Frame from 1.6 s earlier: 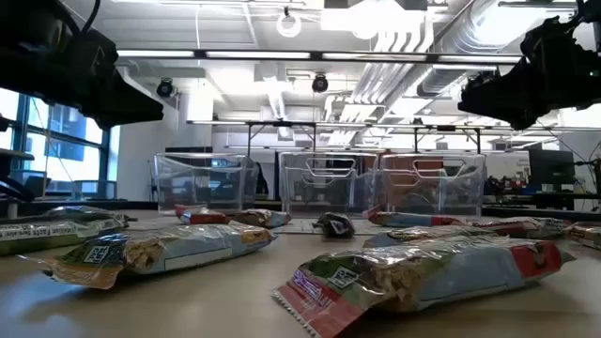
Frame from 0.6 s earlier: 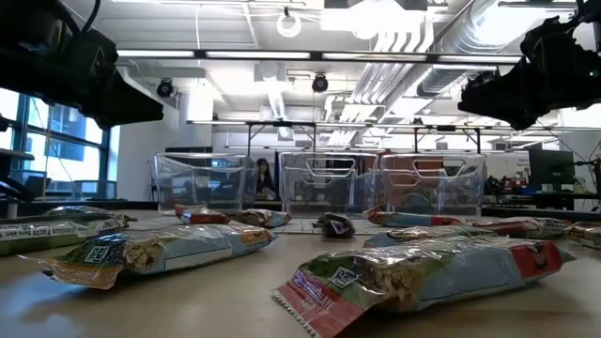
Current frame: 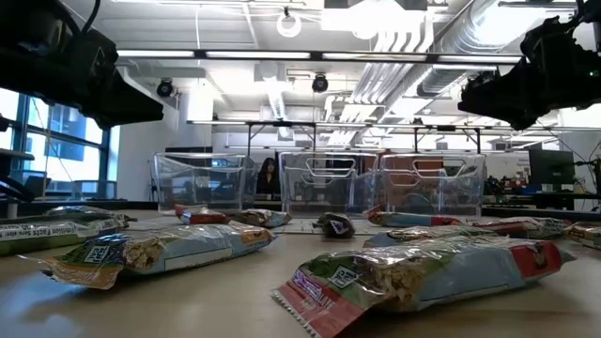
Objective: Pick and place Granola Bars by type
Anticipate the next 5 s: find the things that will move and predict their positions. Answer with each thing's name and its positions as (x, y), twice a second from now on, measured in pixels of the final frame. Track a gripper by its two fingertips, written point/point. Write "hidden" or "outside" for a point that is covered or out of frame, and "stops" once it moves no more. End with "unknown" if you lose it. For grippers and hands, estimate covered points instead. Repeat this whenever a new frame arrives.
robot's left gripper: (163, 115)/(163, 108) (163, 115)/(163, 108) (163, 115)/(163, 108) (163, 115)/(163, 108) (163, 115)/(163, 108) (163, 115)/(163, 108) (165, 109)/(165, 101) (166, 100)/(164, 90) (167, 100)/(166, 90) (162, 27)/(160, 13) (167, 7)/outside
robot's right gripper: (461, 100)/(459, 106) (461, 100)/(459, 106) (461, 100)/(459, 106) (461, 100)/(459, 106) (461, 100)/(459, 106) (461, 103)/(459, 103) (461, 89)/(458, 91) (463, 70)/(459, 71) (462, 54)/(461, 58) (432, 24)/(430, 30) (412, 151)/(411, 153)

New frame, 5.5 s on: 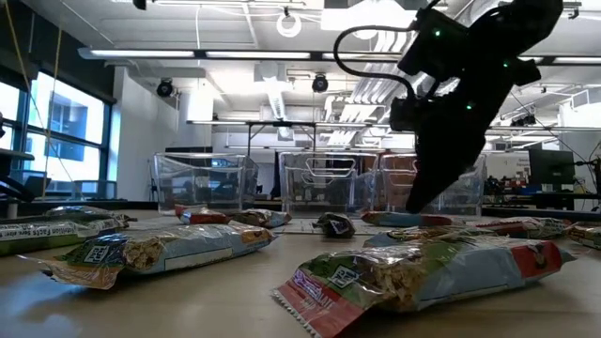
red-ended granola bar: (409, 220) (409, 220) (415, 211) (396, 160) (377, 109) (396, 123) (418, 170) (424, 210) stops
robot's left gripper: outside (217, 9)/(221, 0) (217, 9)/(221, 1) (216, 12)/(220, 4) (216, 12)/(220, 4) (214, 21)/(218, 13) (213, 26)/(217, 19) stops
robot's right gripper: (407, 212)/(409, 211) (407, 217)/(407, 211) (412, 228)/(410, 224) (391, 216)/(391, 215) (345, 133)/(346, 134) (401, 113)/(403, 112) (425, 173)/(427, 172) (412, 163)/(416, 161) (410, 75)/(395, 79) (542, 203)/(516, 202) (542, 210)/(517, 208)

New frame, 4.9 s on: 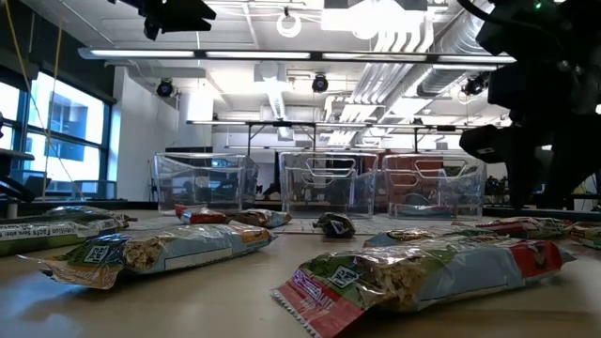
red-ended granola bar: (519, 228) (519, 228) (519, 228) (517, 227) (464, 166) (440, 150) (436, 165) (436, 185) (436, 201) (438, 209) (438, 209)
robot's left gripper: (213, 27)/(217, 17) (211, 29)/(217, 19) (208, 39)/(213, 31) (206, 42)/(211, 34) (207, 42)/(212, 34) (207, 42)/(212, 34) (207, 42)/(212, 33) (207, 42)/(212, 33) (207, 42)/(212, 33) (207, 42)/(212, 34) (195, 84)/(189, 75)
robot's right gripper: (545, 209)/(519, 209) (505, 190)/(487, 191) (549, 202)/(518, 202) (560, 252)/(527, 242) (524, 207)/(507, 206) (410, 116)/(408, 111) (434, 166)/(436, 162) (430, 196)/(431, 192) (427, 194)/(430, 188) (393, 153)/(395, 148) (349, 97)/(344, 98)

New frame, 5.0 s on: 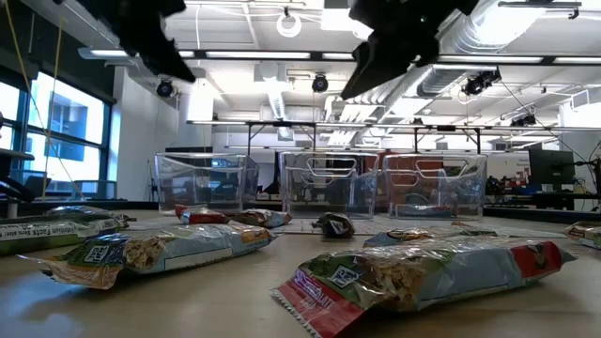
red-ended granola bar: (203, 216) (203, 216) (207, 216) (216, 212) (237, 193) (311, 104) (295, 117) (308, 113) (309, 109) (310, 105) (310, 103)
robot's left gripper: (195, 84)/(189, 75) (199, 181)/(178, 183) (209, 217)/(185, 221) (212, 222)/(193, 227) (238, 194)/(231, 196) (302, 119)/(300, 119) (286, 130)/(284, 130) (303, 119)/(302, 118) (308, 113)/(308, 112) (313, 109)/(313, 107) (311, 110)/(311, 108)
robot's right gripper: (349, 97)/(344, 98) (356, 114)/(351, 112) (357, 114)/(352, 113) (357, 114)/(351, 113) (345, 101)/(341, 103) (324, 115)/(319, 108) (330, 112)/(324, 103) (322, 104)/(319, 97) (331, 110)/(329, 102) stops

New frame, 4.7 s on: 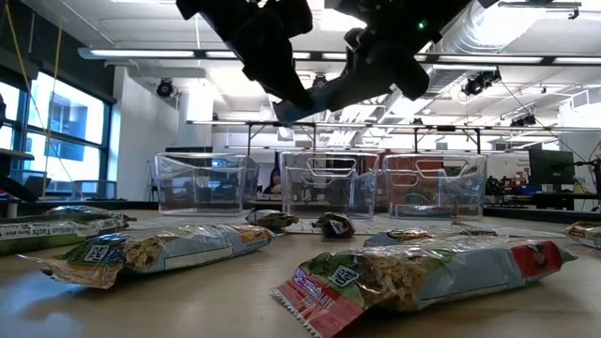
red-ended granola bar: (311, 103) (310, 103) (332, 112) (389, 132) (414, 157) (419, 184) (430, 202) stops
robot's left gripper: (312, 110)/(311, 108) (311, 109)/(311, 107) (305, 116)/(307, 114) (290, 115)/(294, 121) (283, 119)/(287, 125) (282, 120)/(286, 126) (282, 120)/(286, 126) (240, 132)/(238, 138) (202, 105)/(201, 102) (201, 87)/(203, 83) (208, 83)/(211, 75)
robot's right gripper: (329, 109)/(327, 105) (328, 108)/(327, 106) (344, 121)/(343, 118) (398, 94)/(399, 90) (431, 168)/(432, 167) (425, 175)/(427, 172) (439, 149)/(439, 139) (384, 137)/(387, 137) (377, 117)/(366, 119) (435, 96)/(399, 107) (467, 56)/(419, 71)

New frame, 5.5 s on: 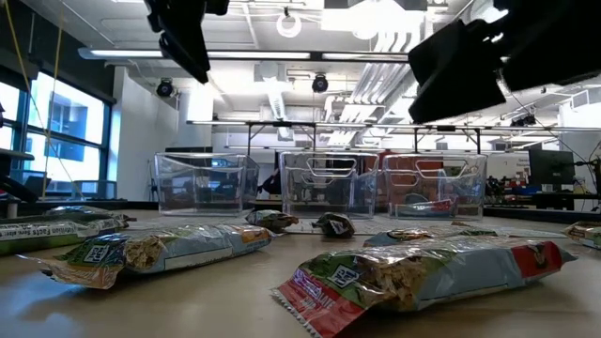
red-ended granola bar: (423, 278) (422, 278) (418, 247) (409, 102) (424, 21) (427, 113) (427, 183) (425, 210) stops
robot's left gripper: (207, 82)/(209, 71) (219, 74)/(221, 58) (221, 71)/(224, 55) (221, 71)/(224, 55) (222, 70)/(224, 53) (222, 70)/(224, 53) (222, 71)/(224, 53) (221, 69)/(222, 51) (168, 55)/(164, 33) (89, 111)/(87, 95) (133, 99)/(129, 69)
robot's right gripper: (515, 88)/(426, 116) (524, 323)/(411, 269) outside/(434, 315) (379, 51)/(356, 56) (408, 32)/(412, 29) (411, 127)/(414, 126) (423, 188)/(426, 187) (418, 182)/(424, 179) (403, 95)/(407, 101) (411, 16)/(404, 33) (426, 30)/(414, 46)

